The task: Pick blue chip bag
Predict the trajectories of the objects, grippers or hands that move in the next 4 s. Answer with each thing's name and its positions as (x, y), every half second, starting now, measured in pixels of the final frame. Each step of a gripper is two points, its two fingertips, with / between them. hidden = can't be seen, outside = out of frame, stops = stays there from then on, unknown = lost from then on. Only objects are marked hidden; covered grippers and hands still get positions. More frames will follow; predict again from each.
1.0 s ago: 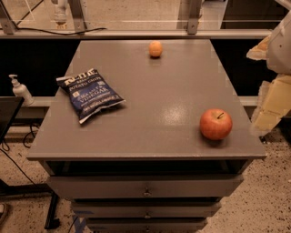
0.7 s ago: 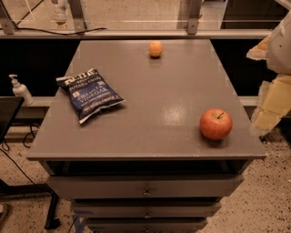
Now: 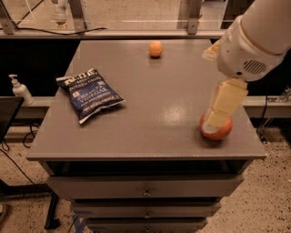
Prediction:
blue chip bag: (90, 94) (90, 94) (90, 94) (90, 94) (90, 94) (90, 94) (86, 90) (85, 85) (88, 75)
robot gripper: (208, 130)/(204, 56) (168, 132)/(166, 61) (147, 129)/(147, 60) (135, 123)/(137, 57) (118, 120)/(123, 62) (100, 120)/(107, 71) (90, 111)/(97, 83) (90, 101)/(94, 87) (93, 87)/(96, 77)

